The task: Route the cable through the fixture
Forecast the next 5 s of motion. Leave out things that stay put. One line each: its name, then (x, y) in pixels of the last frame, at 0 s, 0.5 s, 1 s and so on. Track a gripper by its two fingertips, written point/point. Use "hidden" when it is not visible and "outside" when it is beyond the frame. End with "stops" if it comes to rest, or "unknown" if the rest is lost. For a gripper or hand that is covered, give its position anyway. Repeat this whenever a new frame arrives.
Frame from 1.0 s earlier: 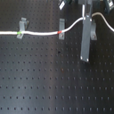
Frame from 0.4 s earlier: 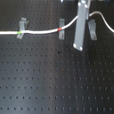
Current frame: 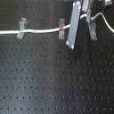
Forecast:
white cable with colored marks: (61, 28) (62, 30) (62, 31) (61, 31) (61, 31) (62, 31) (62, 31) (63, 31) (65, 30) (65, 30) (64, 31)
robot gripper: (87, 22)/(89, 23) (88, 23)/(90, 24) (86, 22)/(88, 23) (85, 23)/(87, 24) (85, 24)/(87, 25) (86, 24)/(88, 25) (86, 23)/(88, 24) (87, 22)/(89, 23) (91, 17)/(93, 18) (91, 17)/(93, 18) (86, 19)/(87, 20)

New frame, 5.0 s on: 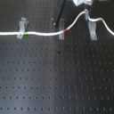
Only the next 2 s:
robot gripper: (86, 19)/(87, 20) (84, 20)/(86, 21) (84, 20)/(85, 21) (82, 20)/(84, 21) (81, 21)/(83, 22)

